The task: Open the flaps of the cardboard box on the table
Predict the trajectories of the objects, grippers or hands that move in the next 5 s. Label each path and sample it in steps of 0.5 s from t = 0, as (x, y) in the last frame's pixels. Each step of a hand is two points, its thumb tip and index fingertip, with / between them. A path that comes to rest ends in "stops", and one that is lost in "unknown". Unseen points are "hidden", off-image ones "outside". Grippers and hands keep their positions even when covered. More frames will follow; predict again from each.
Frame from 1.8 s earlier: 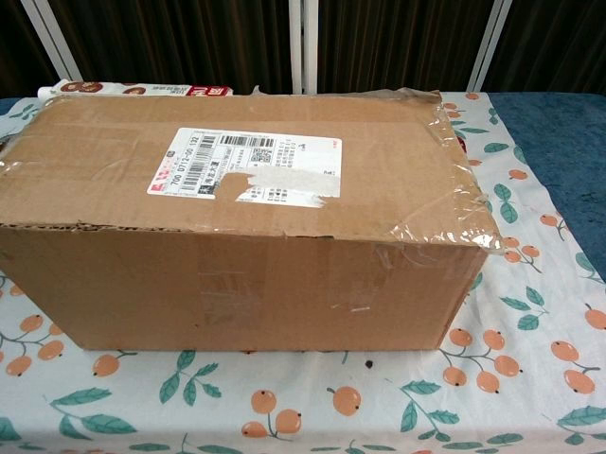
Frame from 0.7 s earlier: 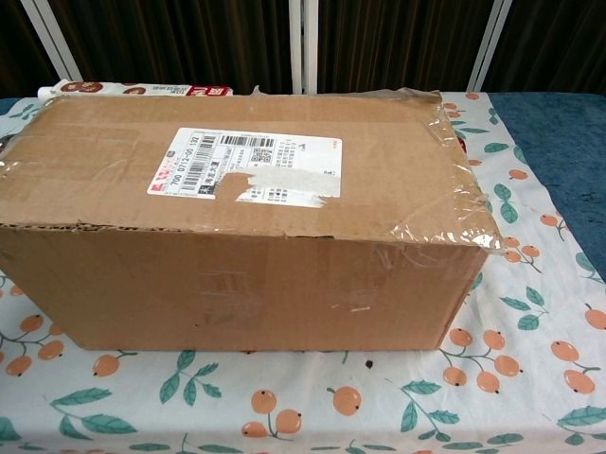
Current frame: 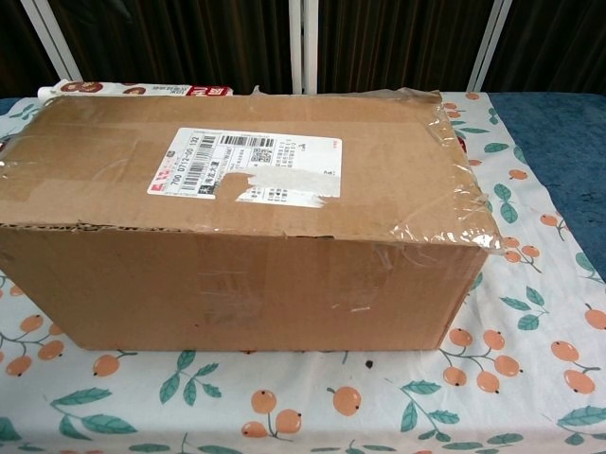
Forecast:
brown cardboard box: (244, 219) (244, 219) (244, 206) (260, 175) (248, 218) (239, 252) (239, 252) (239, 252) (239, 252) (239, 246) (239, 232)
left robot hand: (76, 17)/(130, 21) (106, 79)/(143, 91) (116, 68)/(151, 64) outside outside outside outside outside outside outside outside
right robot hand: outside outside outside outside outside outside (544, 108)/(454, 0) (474, 149)/(364, 13) (399, 200)/(281, 52) (375, 208)/(268, 65) (366, 171)/(271, 45)

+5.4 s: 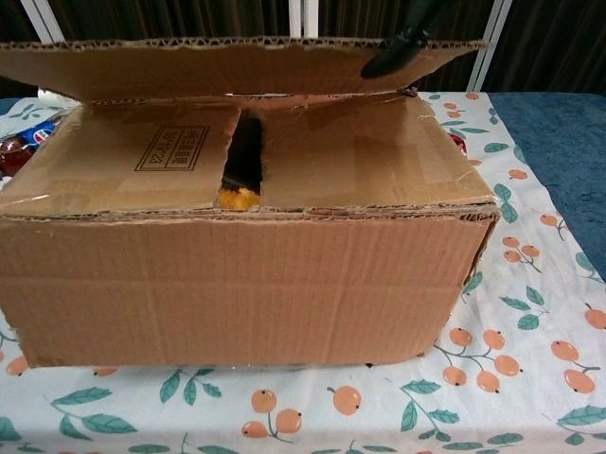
brown cardboard box: (241, 208) (241, 194) (241, 208) (241, 231) (241, 231) (240, 230) (236, 224) (231, 216) (229, 213) (230, 217) (231, 225)
right robot hand: (365, 73)/(275, 0) outside outside (286, 64)/(194, 0) (268, 111)/(175, 14) (236, 159)/(145, 29) (183, 130)/(103, 22) (83, 42)/(40, 0) (6, 24)/(0, 0) (0, 40)/(0, 0) outside

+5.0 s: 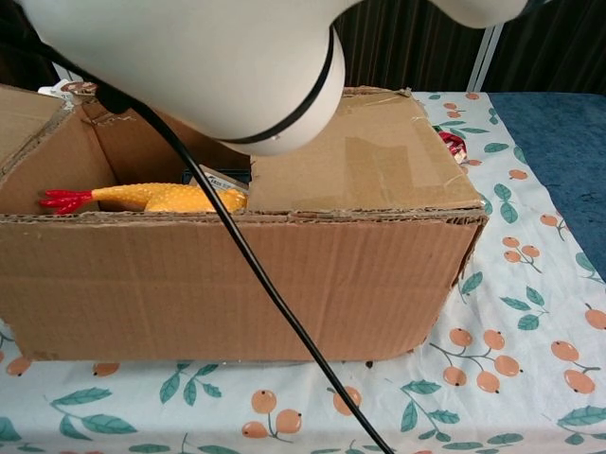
brown cardboard box: (231, 225) (235, 225) (235, 225) (235, 225) (235, 225) (238, 224) (243, 220) (249, 213) (258, 209) (256, 215) (244, 224)
right robot hand: outside outside (237, 2)/(180, 47) (244, 54)/(214, 115) (242, 101)/(234, 173) (249, 88)/(240, 159) (280, 40)/(264, 102) outside outside outside outside

